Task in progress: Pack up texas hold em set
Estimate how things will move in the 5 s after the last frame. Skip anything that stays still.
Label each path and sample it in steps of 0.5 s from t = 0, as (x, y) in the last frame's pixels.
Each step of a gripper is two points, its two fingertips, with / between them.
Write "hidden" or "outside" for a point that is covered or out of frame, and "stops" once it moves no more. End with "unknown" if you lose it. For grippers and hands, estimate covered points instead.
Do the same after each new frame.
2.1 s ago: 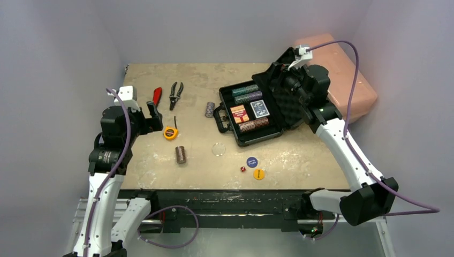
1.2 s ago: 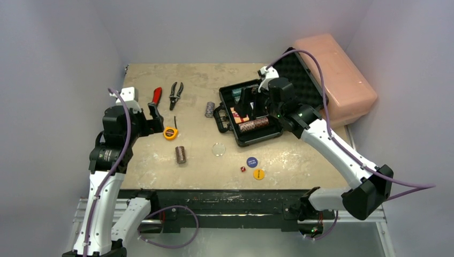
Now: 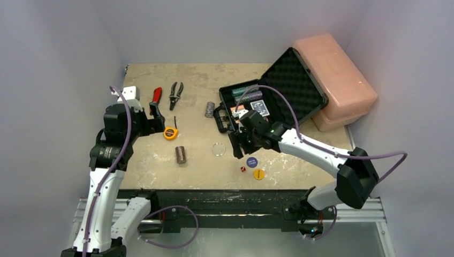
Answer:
robot's left gripper: (141, 121)/(164, 118) (141, 121)/(164, 118) (142, 121)/(165, 118) (145, 122)/(167, 119) (145, 122)/(167, 120) (145, 122)/(167, 120) (146, 122)/(167, 120) (146, 122)/(168, 120) (151, 123)/(172, 121) (157, 124)/(177, 122) (160, 124)/(179, 123)
robot's right gripper: (235, 154)/(248, 148) (236, 162)/(244, 158) (238, 169)/(245, 165) (239, 171)/(244, 168) (240, 171)/(244, 168) (241, 170)/(243, 169) (237, 165)/(240, 164) (229, 146)/(232, 145) (231, 115)/(234, 115) (246, 100)/(249, 100) (247, 102)/(250, 102)

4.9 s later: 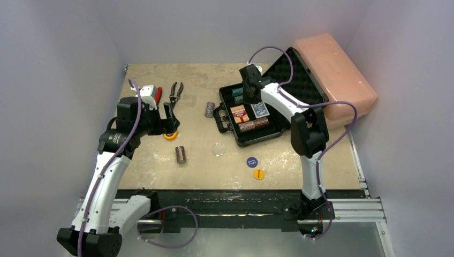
robot's left gripper: (160, 124)/(179, 123) (160, 124)/(179, 123) (160, 124)/(179, 123) (160, 124)/(179, 123) (160, 124)/(179, 123) (160, 124)/(179, 123) (159, 125)/(179, 123) (161, 137)/(180, 134) (171, 151)/(189, 146) (177, 151)/(194, 146) (177, 152)/(192, 149)
robot's right gripper: (247, 101)/(250, 102) (247, 103)/(250, 103) (246, 103)/(248, 103) (246, 104)/(248, 104) (245, 103)/(250, 104) (243, 103)/(250, 104) (246, 98)/(263, 99) (250, 112)/(268, 113) stops

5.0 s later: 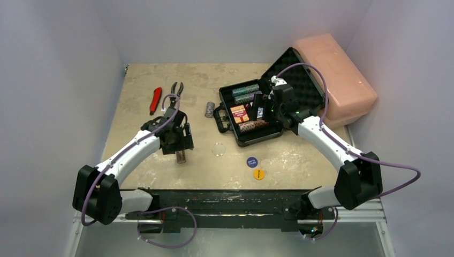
brown poker chip stack: (180, 155) (180, 155) (180, 155) (180, 155) (182, 155) (188, 149) (191, 138) (197, 122) (206, 119) (210, 119) (210, 119)
robot's left gripper: (176, 152)/(191, 149) (175, 156)/(188, 153) (177, 157)/(188, 154) (177, 157)/(187, 154) (179, 155)/(186, 154) (186, 150)/(193, 149) (189, 138)/(195, 137) (195, 120)/(202, 120) (207, 117)/(213, 117) stops
robot's right gripper: (249, 114)/(268, 115) (249, 115)/(267, 116) (248, 116)/(266, 117) (248, 117)/(266, 118) (247, 117)/(265, 118) (245, 117)/(262, 118) (245, 115)/(262, 114) (243, 117)/(258, 113) (239, 132)/(249, 125) (225, 145)/(230, 134) (216, 136)/(221, 128)

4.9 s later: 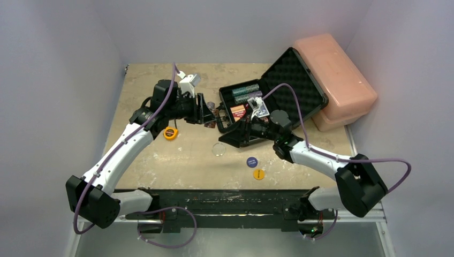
brown poker chip stack: (210, 119) (211, 118) (211, 116) (211, 116) (211, 115) (212, 114) (216, 114) (229, 116) (247, 132) hidden hidden
robot's left gripper: (211, 117)/(216, 118) (210, 117)/(215, 117) (209, 116)/(214, 116) (208, 115)/(213, 115) (207, 113)/(213, 113) (208, 114)/(213, 114) (201, 112)/(216, 113) (174, 104)/(194, 106) (146, 104)/(170, 101) stops
robot's right gripper: (220, 139)/(225, 130) (209, 125)/(215, 120) (204, 124)/(210, 121) (203, 123)/(208, 121) (203, 121)/(207, 120) (203, 121)/(207, 121) (207, 122)/(212, 122) (226, 120)/(233, 121) (245, 128)/(252, 133) (242, 125)/(248, 130) (247, 127)/(252, 133)

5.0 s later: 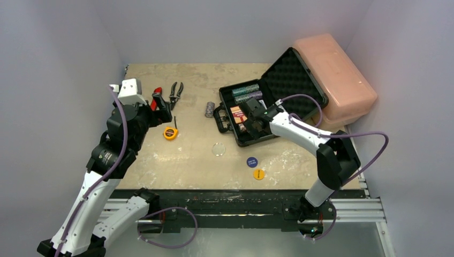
robot's left gripper: (146, 106)/(169, 103) (146, 107)/(169, 103) (147, 107)/(170, 104) (148, 107)/(171, 104) (150, 107)/(172, 105) (152, 107)/(174, 106) (155, 108)/(177, 106) (157, 108)/(178, 107) (161, 108)/(182, 108) (166, 106)/(187, 108) (187, 107)/(205, 109)
robot's right gripper: (247, 127)/(252, 134) (242, 129)/(247, 136) (241, 130)/(245, 137) (235, 119)/(245, 136) (233, 114)/(247, 127) (255, 116)/(266, 120) (264, 128)/(266, 128) (257, 133)/(258, 133) (255, 134)/(259, 134) (251, 126)/(270, 127) (251, 124)/(269, 125)

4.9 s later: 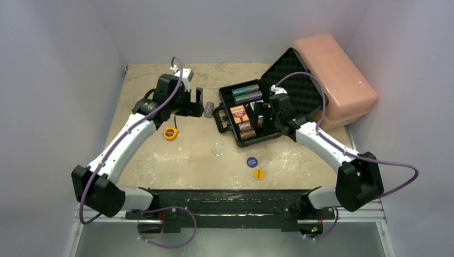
grey poker chip stack: (209, 109) (209, 109) (209, 109) (209, 109) (208, 109) (208, 109) (208, 107) (210, 105) (215, 108) (223, 108) (231, 111)
robot's left gripper: (184, 108)/(203, 110) (195, 101)/(212, 103) (200, 105)/(214, 107) (201, 109)/(214, 111) (203, 111)/(213, 113) (205, 112)/(211, 113) (205, 110)/(212, 110) (207, 109)/(214, 109) (212, 112)/(218, 113) (222, 111)/(225, 112) (231, 117)/(232, 119)
robot's right gripper: (251, 122)/(270, 124) (249, 126)/(267, 127) (250, 128)/(267, 128) (250, 129)/(267, 130) (249, 130)/(266, 130) (249, 130)/(266, 130) (246, 129)/(261, 130) (242, 125)/(255, 125) (245, 127)/(254, 123) (244, 132)/(248, 123) (246, 131)/(248, 119)

